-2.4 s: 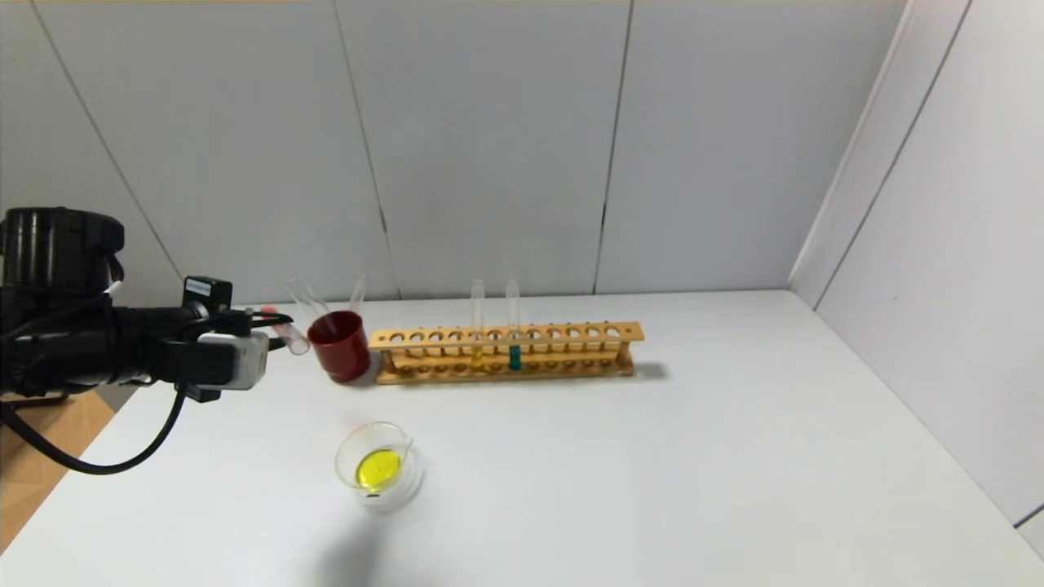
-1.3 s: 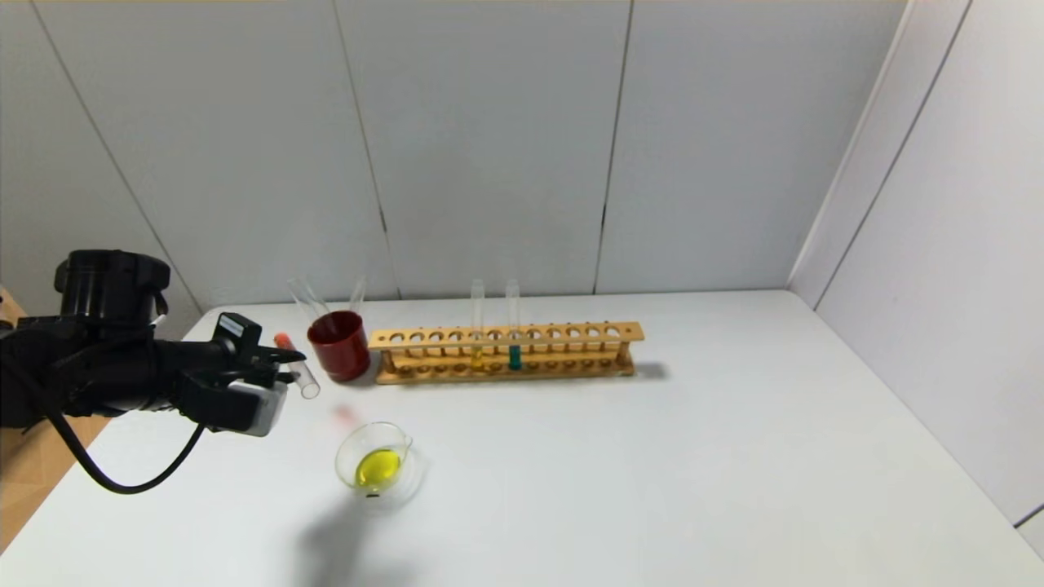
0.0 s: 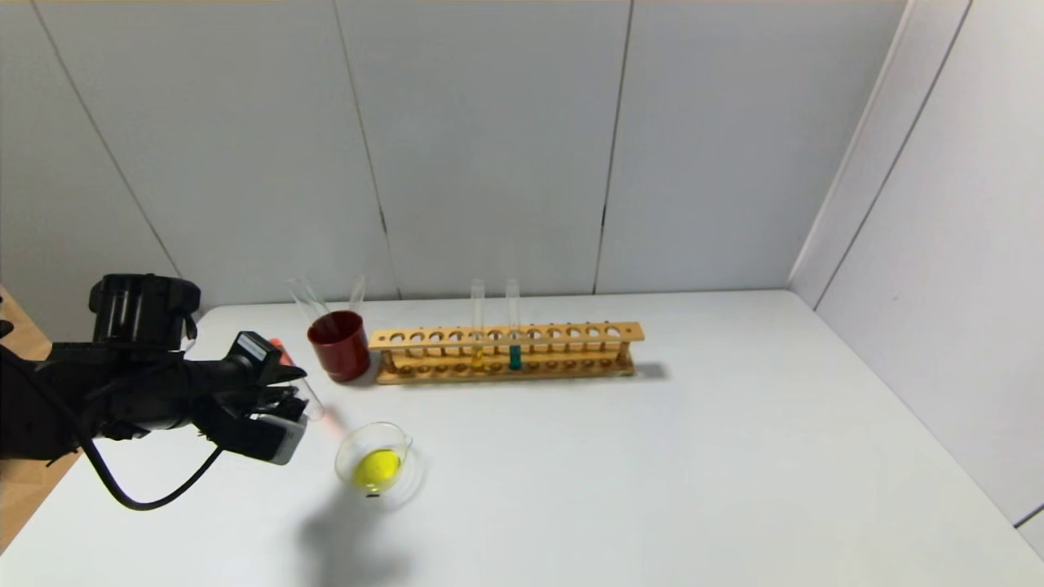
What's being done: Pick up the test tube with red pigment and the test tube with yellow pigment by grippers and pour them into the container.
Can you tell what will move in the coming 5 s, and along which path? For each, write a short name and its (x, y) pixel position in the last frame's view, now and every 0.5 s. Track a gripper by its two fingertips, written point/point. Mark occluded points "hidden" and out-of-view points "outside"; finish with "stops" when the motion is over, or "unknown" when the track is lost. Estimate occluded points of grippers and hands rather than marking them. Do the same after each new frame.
test tube with red pigment: (297, 377) (303, 380) (310, 375) (315, 375) (319, 379) (326, 384) (333, 386) (337, 379) (339, 373) (337, 362) (334, 353)
robot's left gripper: (302, 381)/(297, 391) (308, 387)/(303, 397) (318, 382)/(313, 392) (322, 381)/(317, 390) (322, 382)/(316, 392) (329, 383)/(323, 392) (340, 389)/(333, 398) (342, 381)/(336, 390) (344, 372)/(337, 380) (343, 360)/(336, 367) (340, 355)/(333, 362)

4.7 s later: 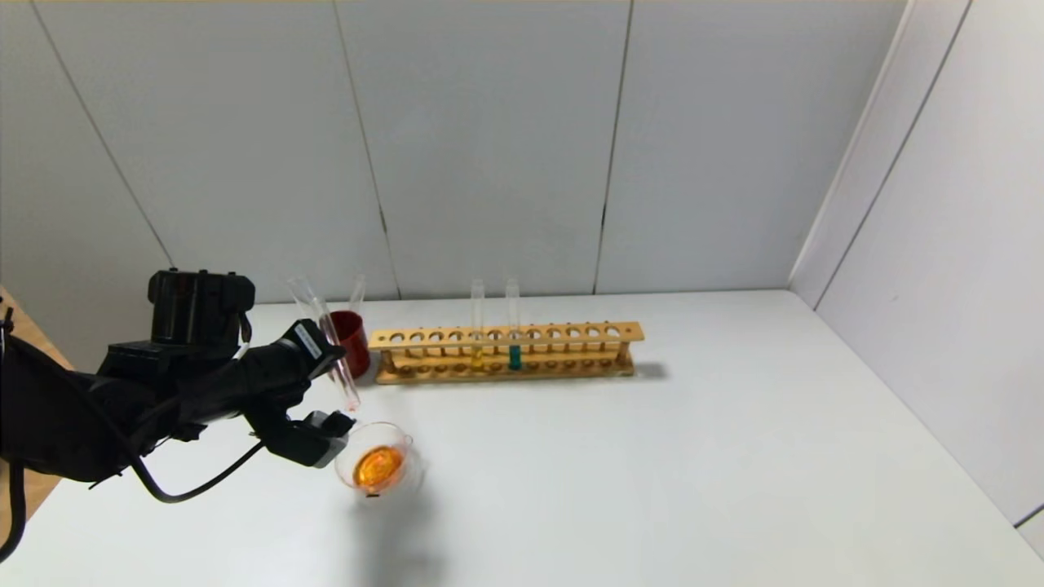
test tube with red pigment: (336, 357) (333, 351) (331, 351) (335, 344) (328, 316) (316, 278) (300, 247) (297, 228) (302, 245) (305, 270) (319, 278)
robot's left gripper: (342, 358)/(335, 366) (339, 355)/(331, 362) (337, 357)/(330, 364) (341, 349)/(333, 356) (340, 349)/(333, 356) (316, 311)/(313, 323) (280, 210)/(287, 222) (301, 217)/(311, 222) (296, 238)/(306, 241) (300, 263)/(308, 266) (318, 269)/(326, 272)

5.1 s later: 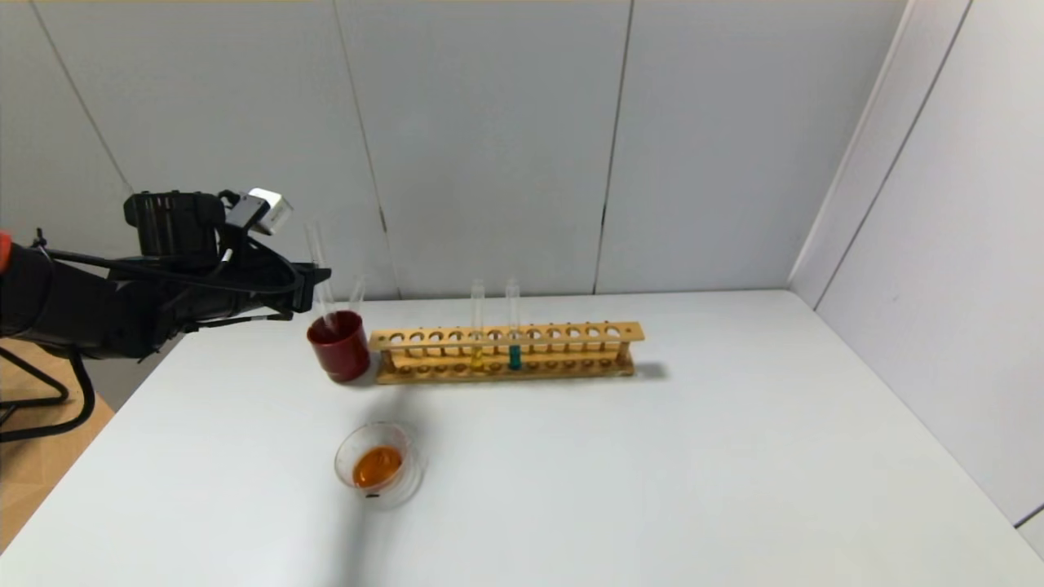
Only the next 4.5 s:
test tube with red pigment: (321, 279) (334, 302) (347, 322) stops
robot's left gripper: (320, 272)/(328, 274) (324, 281)/(336, 285) (307, 266)/(354, 281) (263, 193)/(330, 216) (54, 162)/(178, 190) outside outside outside outside outside

